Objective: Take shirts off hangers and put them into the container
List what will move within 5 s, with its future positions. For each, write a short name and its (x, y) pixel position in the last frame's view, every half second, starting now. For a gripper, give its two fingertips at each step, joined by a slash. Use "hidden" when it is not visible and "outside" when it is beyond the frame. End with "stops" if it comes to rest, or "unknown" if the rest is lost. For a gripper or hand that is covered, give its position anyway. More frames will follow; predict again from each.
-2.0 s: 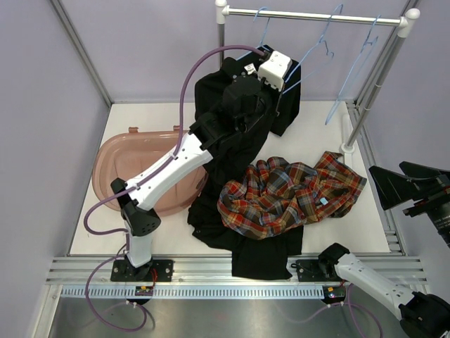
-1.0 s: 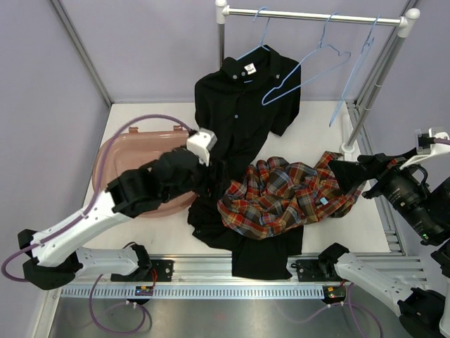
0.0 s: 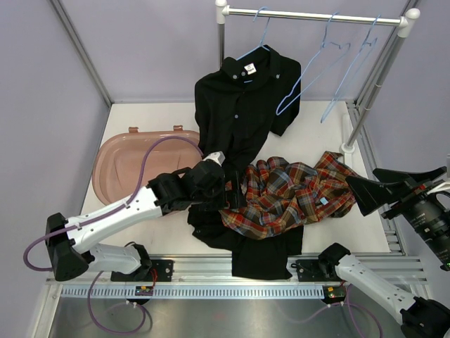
red plaid shirt: (288, 195) (290, 196) (298, 187) (179, 150) (119, 154) (121, 156) (137, 152) (152, 148) (166, 145) (187, 155) (185, 163)
robot's left gripper: (221, 206)/(245, 204) (223, 213)/(247, 212) (250, 171)/(250, 171) (94, 62)/(94, 62) (26, 22)/(26, 22) (154, 42)/(154, 42) (126, 44)/(126, 45) (131, 56)/(131, 56) (126, 95)/(127, 95) (156, 134)/(156, 134) (129, 161)/(139, 154)
robot's right gripper: (348, 175)/(374, 168) (349, 177)/(374, 171) (347, 177)/(373, 171) (316, 159)/(342, 152) (276, 152)/(298, 143) (213, 200)/(231, 184) (194, 188)/(212, 170) (167, 164)/(167, 164) (146, 117)/(146, 117) (162, 142)/(162, 142) (175, 184)/(186, 176)

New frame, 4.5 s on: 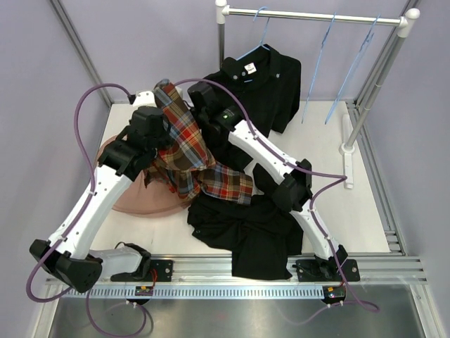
red plaid shirt: (188, 156) (185, 164) (181, 171) (178, 174) (176, 174) (174, 174) (168, 172) (160, 170) (162, 172) (160, 170) (159, 170)
robot's left gripper: (156, 134)/(156, 134) (128, 161)/(139, 154) (125, 151)/(143, 140) (155, 161)/(163, 157) (164, 175)/(175, 171) (165, 179)/(176, 175) (161, 181)/(176, 177) (153, 180)/(157, 179) (131, 177)/(152, 167) (165, 182)/(181, 180) (218, 200)/(240, 210)
robot's right gripper: (162, 142)/(162, 142) (175, 184)/(186, 176) (193, 151)/(215, 137) (217, 193)/(237, 182) (209, 192)/(222, 185) (210, 180)/(212, 179) (188, 162)/(188, 162) (149, 156)/(149, 156) (174, 180)/(186, 171) (223, 153)/(247, 139) (281, 174)/(305, 162)

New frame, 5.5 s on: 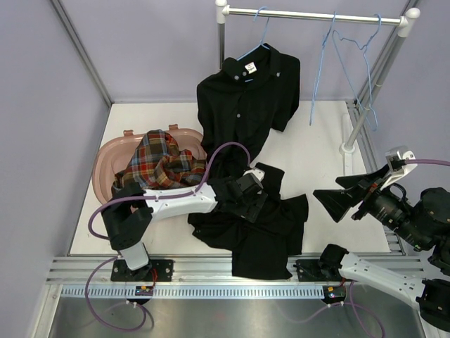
black shirt: (252, 227) (256, 228) (257, 229) (255, 222) (247, 192) (185, 139) (146, 136) (149, 171) stops
robot's left gripper: (232, 204)/(254, 215) (246, 215)/(267, 228) (244, 219)/(264, 233) (246, 221)/(255, 227) (241, 193)/(241, 193) (156, 119)/(157, 119) (118, 113)/(119, 112) (148, 172)/(149, 172) (136, 176)/(152, 162) (115, 157)/(137, 143) (123, 162)/(145, 153)
robot's right gripper: (314, 190)/(335, 178) (305, 195)/(327, 184) (311, 197)/(331, 186) (312, 197)/(332, 186) (310, 198)/(330, 186) (303, 192)/(324, 181) (299, 190)/(320, 178) (301, 190)/(323, 177) (286, 173)/(310, 161) (250, 75)/(268, 74) (237, 54)/(247, 60)

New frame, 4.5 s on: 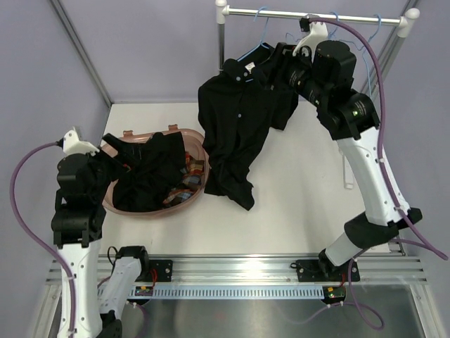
black button-up shirt: (243, 117) (243, 117) (243, 117) (249, 114) (259, 109) (260, 105) (257, 103) (259, 103) (258, 116) (253, 130) (253, 142)
blue wire hanger: (257, 60) (257, 60) (257, 60) (259, 58) (263, 54) (264, 50) (264, 45) (268, 47) (267, 73) (263, 83) (262, 95)
robot's left gripper: (116, 158)/(137, 144) (123, 162)/(145, 154) (125, 164)/(147, 157) (126, 164)/(148, 158) (129, 166)/(151, 160) (130, 168)/(152, 163) (133, 170)/(155, 167) (140, 171)/(161, 171) (154, 161)/(172, 165) (192, 159)/(209, 171) (185, 147)/(207, 161)
robot's right gripper: (252, 71)/(267, 70) (236, 55)/(245, 61) (237, 56)/(246, 62) (239, 56)/(241, 58) (240, 56)/(241, 57) (239, 47)/(240, 47) (239, 38)/(240, 39) (245, 38)/(246, 39) (243, 70)/(244, 71) (236, 84)/(236, 84) (238, 117)/(238, 118)

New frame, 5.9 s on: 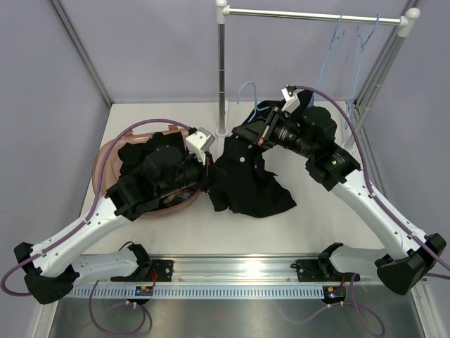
black button-up shirt: (257, 165) (254, 172) (251, 180) (250, 185) (250, 187) (253, 189) (257, 190) (253, 193) (253, 197) (253, 197) (260, 197)
blue wire hanger: (262, 125) (257, 134) (252, 143) (252, 150) (256, 155) (263, 158) (276, 158) (290, 165) (298, 167) (303, 168) (306, 166)
blue wire hanger: (328, 63) (331, 63) (334, 62) (336, 62) (337, 63) (331, 68) (333, 66) (330, 66) stops
robot's left gripper: (224, 170)/(224, 170) (211, 175)/(211, 176) (215, 190)/(215, 190) (217, 197)/(217, 197) (218, 203)/(219, 203) (214, 196)/(225, 207) (213, 203)/(221, 210) (199, 188)/(199, 188) (197, 188)/(197, 188) (198, 189)/(198, 189) (204, 192)/(204, 192)
robot's right gripper: (234, 131)/(235, 131) (261, 173)/(271, 166) (252, 160)/(262, 155) (246, 141)/(257, 136) (240, 138)/(250, 133) (251, 134)/(251, 134) (268, 130)/(268, 130) (297, 140)/(297, 140) (306, 146)/(306, 146) (315, 146)/(315, 147) (326, 141)/(327, 142)

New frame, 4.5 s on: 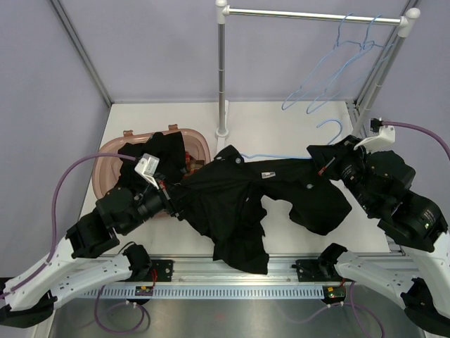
black button-up shirt: (253, 197) (261, 197) (274, 199) (276, 201) (289, 212) (292, 215) (287, 217) stops
blue wire hanger: (304, 168) (306, 166) (312, 162) (309, 161) (302, 157) (290, 162) (266, 156) (244, 157) (233, 193) (229, 209) (235, 220)
blue wire hanger: (326, 66) (327, 66) (328, 66) (330, 66) (331, 67) (333, 68) (335, 68) (336, 66) stops
robot's left gripper: (198, 189)/(198, 189) (206, 193)/(206, 193) (218, 199)/(218, 199) (216, 200)/(216, 200) (195, 182)/(208, 195) (213, 173)/(225, 190) (219, 180)/(219, 180) (186, 179)/(186, 179) (159, 214)/(159, 214) (154, 228)/(154, 228) (157, 221)/(154, 235)
robot's right gripper: (316, 146)/(316, 146) (328, 141)/(329, 141) (342, 134)/(343, 134) (338, 131)/(338, 131) (322, 124)/(322, 124) (292, 132)/(292, 132) (272, 137)/(297, 133) (285, 177)/(305, 164) (292, 200)/(307, 178) (285, 229)/(286, 208) (288, 235)/(288, 235)

